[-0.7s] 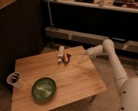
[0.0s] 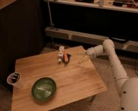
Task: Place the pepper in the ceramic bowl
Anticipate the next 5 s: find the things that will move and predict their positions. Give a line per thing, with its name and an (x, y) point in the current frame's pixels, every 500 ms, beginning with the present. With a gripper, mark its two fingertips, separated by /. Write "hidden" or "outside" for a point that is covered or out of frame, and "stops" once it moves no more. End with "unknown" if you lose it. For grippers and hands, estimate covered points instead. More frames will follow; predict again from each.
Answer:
robot's right gripper: (76, 55)/(77, 63) (76, 55)/(77, 63) (76, 55)/(77, 63) (76, 55)/(77, 63) (76, 54)/(76, 63) (75, 51)/(72, 60) (72, 51)/(69, 59) (70, 54)/(66, 62) (68, 55)/(63, 63) (66, 55)/(60, 64) (66, 56)/(60, 64)

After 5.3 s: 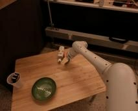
orange carrot-shaped pepper: (66, 57) (66, 57) (66, 57) (67, 57) (71, 55) (72, 55) (68, 58) (60, 64) (53, 69) (46, 73) (45, 72)
robot's right gripper: (66, 56)/(60, 64) (67, 57)/(60, 64) (66, 59)/(62, 63) (67, 60)/(65, 62) (73, 58)/(71, 60) (74, 58)/(73, 60) (69, 61)/(69, 64) (63, 66)/(65, 70) (57, 71)/(59, 74) (49, 72)/(56, 81) (48, 68)/(57, 80)

